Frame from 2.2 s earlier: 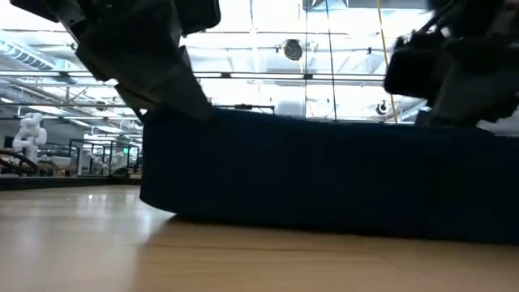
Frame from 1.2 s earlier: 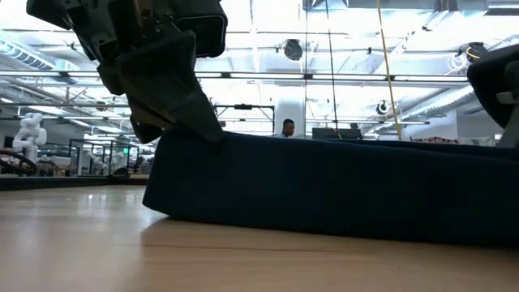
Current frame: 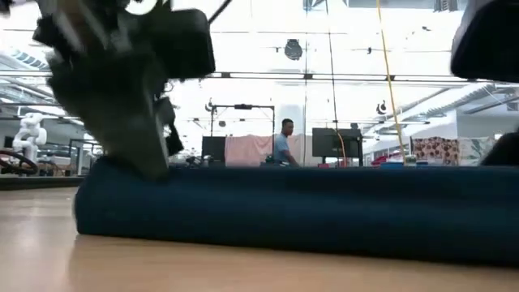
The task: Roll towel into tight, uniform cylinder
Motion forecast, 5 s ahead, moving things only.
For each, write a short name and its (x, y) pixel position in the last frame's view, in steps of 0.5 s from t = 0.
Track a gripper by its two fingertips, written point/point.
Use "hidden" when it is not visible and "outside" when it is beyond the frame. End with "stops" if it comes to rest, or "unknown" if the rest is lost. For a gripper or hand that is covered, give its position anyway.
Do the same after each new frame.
dark blue towel: (307, 209) (319, 213) (330, 216) (337, 210) (339, 208) (320, 215) (321, 219) (305, 216) (303, 215) (321, 220) (322, 219)
robot's left gripper: (156, 173)/(156, 173) (151, 230)/(151, 230) (152, 249)/(152, 249) (152, 250)/(152, 250) (152, 251)/(152, 251) (152, 251)/(152, 251) (176, 228)/(177, 226) (141, 99)/(108, 74) (150, 167)/(99, 197) (165, 223)/(122, 251) (143, 229)/(140, 230)
robot's right gripper: outside outside outside outside outside/(455, 139) outside/(453, 191) outside/(479, 257) (512, 277)/(503, 273) (513, 278)/(504, 274) (515, 279)/(506, 275) outside

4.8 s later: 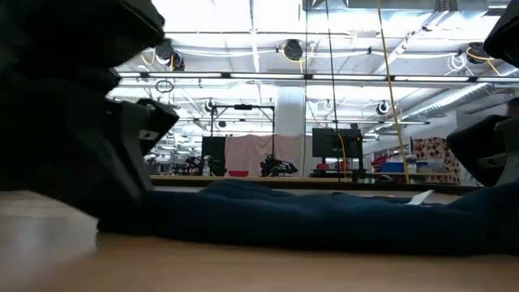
dark blue towel: (323, 221) (320, 217) (317, 214) (311, 211) (306, 208) (300, 206) (294, 208) (304, 209) (305, 209) (296, 209) (279, 206)
robot's left gripper: (148, 243)/(138, 248) (109, 188)/(105, 184) (130, 217)/(128, 214) (154, 193)/(154, 189) (139, 164)/(139, 159) (143, 169)/(144, 164) (132, 202)/(123, 177) (168, 93)/(111, 57) (164, 200)/(113, 231) (159, 232)/(156, 233) (145, 178)/(144, 176)
robot's right gripper: outside/(512, 256) outside outside outside outside/(487, 137) (510, 261)/(479, 243) (479, 240)/(478, 240) (432, 196)/(431, 196) (430, 200)/(430, 201) (460, 203)/(458, 203) outside/(474, 146)

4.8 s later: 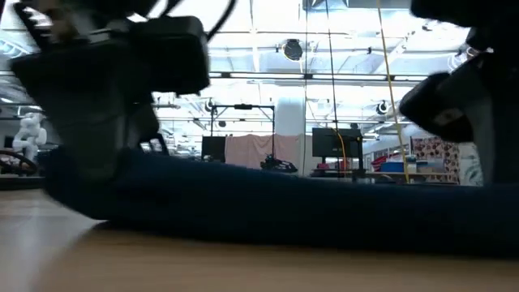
dark blue towel: (280, 208) (278, 202) (277, 195) (277, 195) (279, 205) (280, 196) (280, 182) (279, 177) (277, 187) (276, 196) (269, 201)
robot's left gripper: (108, 192)/(106, 190) (147, 144)/(146, 142) (141, 129)/(140, 126) (90, 192)/(79, 178) (127, 156)/(78, 115) (150, 132)/(73, 132) (174, 208)/(161, 217) (161, 134)/(160, 133) (166, 181)/(166, 180) (150, 191)/(150, 188) (142, 207)/(142, 204)
robot's right gripper: outside/(499, 190) outside/(516, 150) (502, 223)/(452, 202) (489, 204)/(487, 204) (474, 225)/(473, 226) (472, 224)/(471, 225) (470, 224)/(469, 225) outside/(473, 115) outside/(463, 110) (487, 155)/(420, 133) (445, 193)/(393, 151)

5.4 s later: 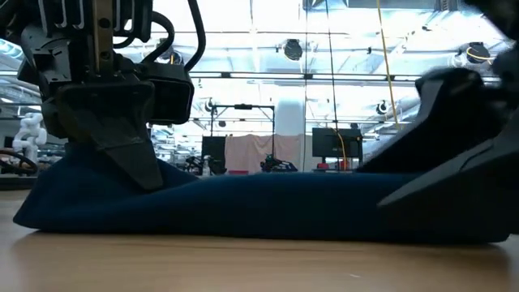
dark blue towel: (264, 204) (258, 208) (236, 207) (223, 207) (231, 210) (245, 208) (247, 204) (253, 209) (260, 211) (264, 207) (259, 203)
robot's left gripper: (138, 211)/(139, 210) (149, 213)/(149, 211) (125, 149)/(104, 91) (86, 62)/outside (119, 186)/outside (103, 234)/(85, 247) outside outside outside outside outside
robot's right gripper: (387, 204)/(363, 172) (395, 243)/(378, 223) (385, 251)/(379, 244) (377, 248)/(375, 245) (372, 245)/(370, 243) (372, 240)/(369, 239) (424, 240)/(418, 248) (466, 222)/(451, 237) outside/(429, 173) outside outside/(418, 125)

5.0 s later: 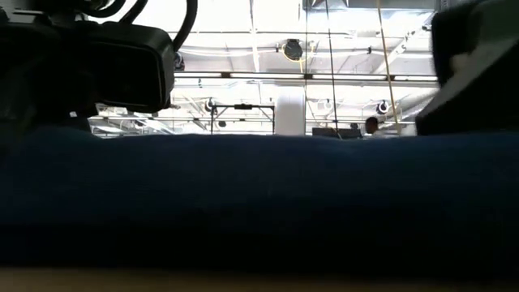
dark blue towel: (259, 203) (255, 204) (235, 215) (203, 197) (213, 200) (225, 176) (259, 190) (264, 188) (262, 185) stops
robot's left gripper: outside outside outside outside (50, 178)/outside outside outside (74, 154)/(73, 152) (67, 145)/(65, 143) outside outside
robot's right gripper: outside/(418, 125) (412, 174)/(390, 171) (369, 179)/(368, 180) (298, 165)/(298, 167) (299, 165)/(299, 168) (325, 160)/(325, 166) (377, 48)/(338, 113) outside/(411, 172) (418, 204)/(405, 210) outside outside

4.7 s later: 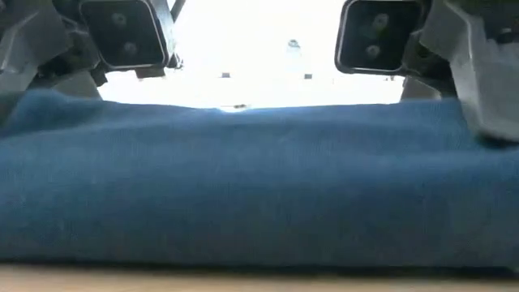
dark blue towel: (259, 183) (259, 188) (274, 193) (298, 198) (303, 207) (280, 221) (277, 221) (274, 222) (279, 223) (318, 225) (341, 225)
robot's left gripper: outside outside outside (12, 200)/(11, 197) (148, 203)/(148, 200) (154, 206)/(154, 203) (157, 154)/(149, 120) (181, 52)/(155, 10) (177, 162)/(149, 160) (162, 228)/(154, 230) (175, 227)/(169, 229)
robot's right gripper: outside outside outside outside/(495, 93) outside (454, 190)/(424, 184) (455, 257)/(429, 240) (455, 266)/(430, 247) (456, 270)/(429, 249) (448, 195)/(423, 186) (505, 113)/(486, 124)

